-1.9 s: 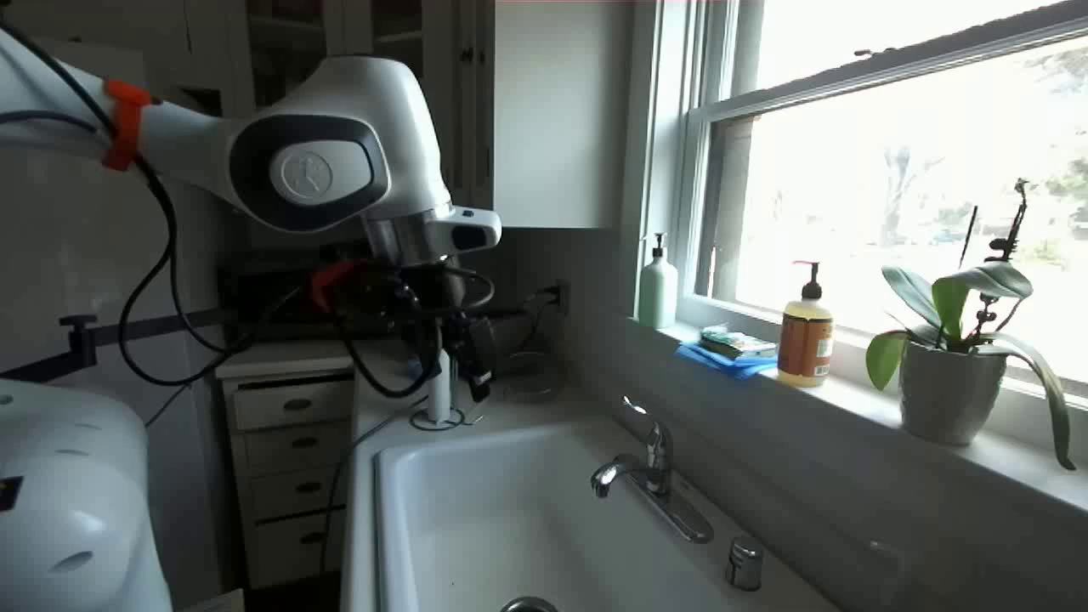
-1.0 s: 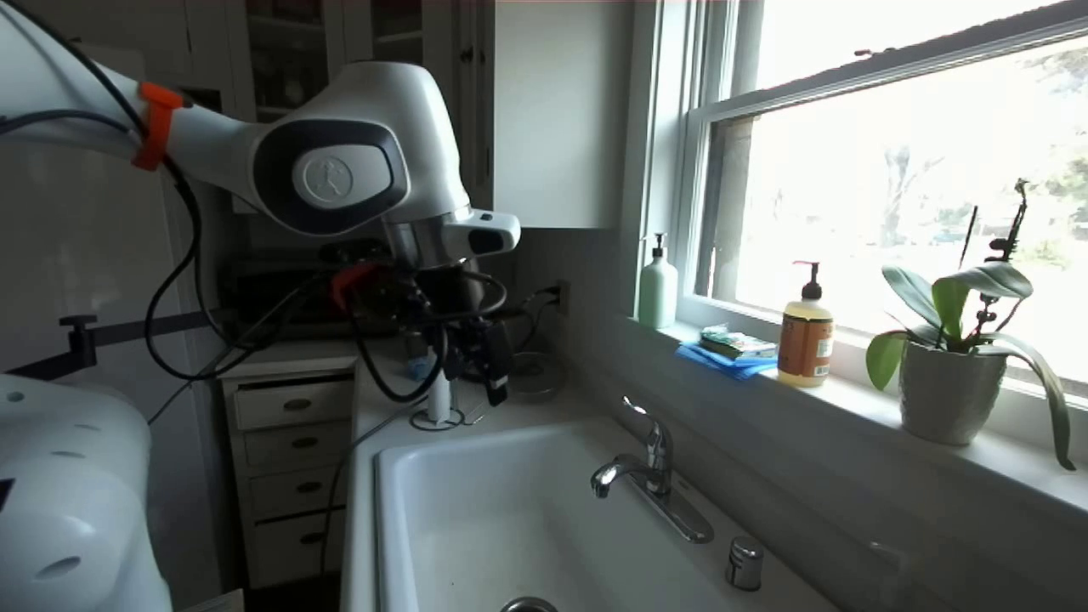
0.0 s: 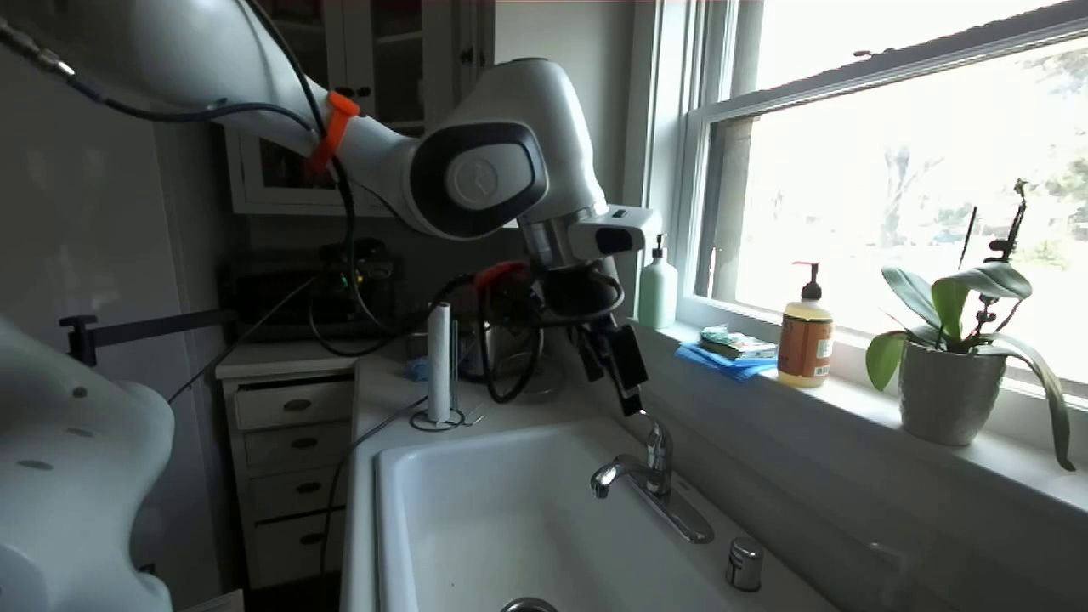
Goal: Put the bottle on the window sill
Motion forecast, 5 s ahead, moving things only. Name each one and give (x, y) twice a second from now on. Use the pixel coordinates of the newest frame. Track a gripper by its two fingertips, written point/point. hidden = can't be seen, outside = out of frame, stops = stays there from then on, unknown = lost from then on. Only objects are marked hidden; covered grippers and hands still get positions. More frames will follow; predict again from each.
clear green hand sanitizer pump bottle: (884, 610) (884, 610) (884, 610) (884, 610) (884, 610) (884, 610) (884, 610) (884, 610) (885, 610) (871, 591) (843, 523)
gripper: (632, 410)/(598, 379) (648, 415)/(615, 384) (666, 419)/(636, 384) (760, 431)/(728, 392) (871, 485)/(825, 438) (935, 551)/(880, 495) (931, 576)/(879, 518) (910, 590)/(878, 550) (900, 578)/(890, 566) (885, 540)/(876, 529) (850, 438)/(840, 433)

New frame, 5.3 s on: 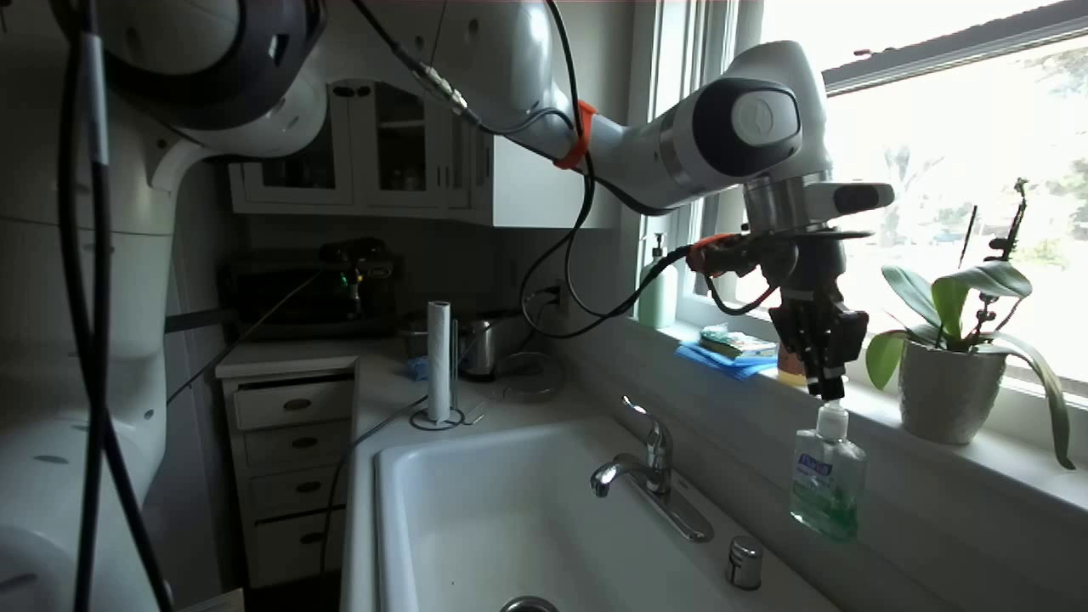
clear green hand sanitizer pump bottle: (826, 478) (815, 458) (799, 389) (808, 353) (833, 350) (843, 356) stops
gripper: (834, 399)/(823, 395) (822, 387)/(812, 383) (801, 319)/(792, 317) (806, 284)/(802, 280) (833, 279)/(832, 274) (843, 293)/(843, 289) (848, 292)/(850, 285) (851, 292)/(856, 273) (853, 282)/(859, 260) (860, 259)/(857, 240) (876, 206)/(844, 205)

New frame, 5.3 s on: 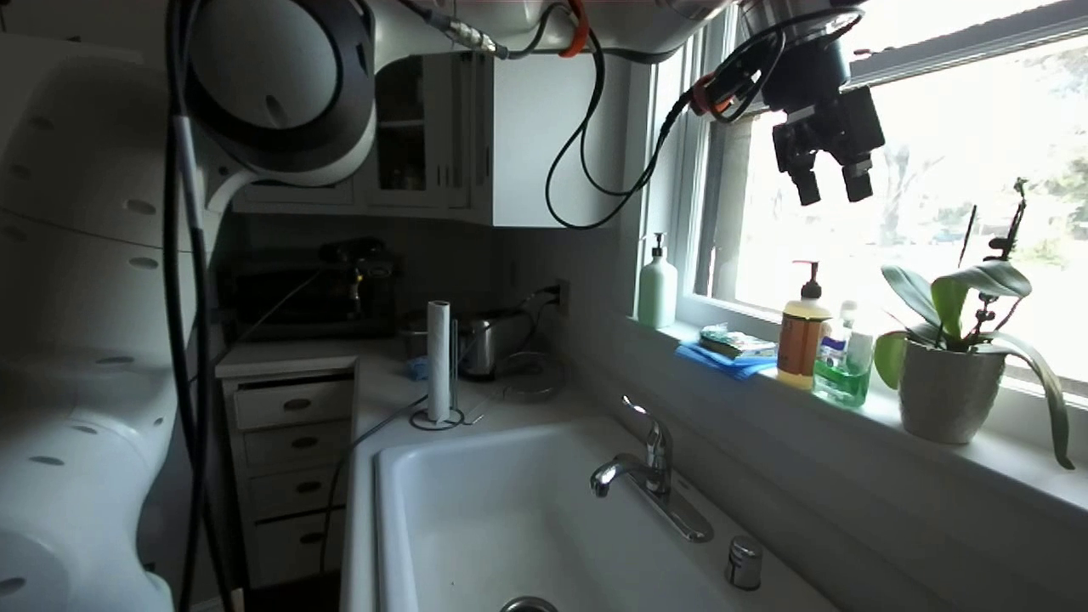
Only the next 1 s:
gripper: (863, 201)/(816, 205) (848, 200)/(787, 207) (826, 215)/(765, 214)

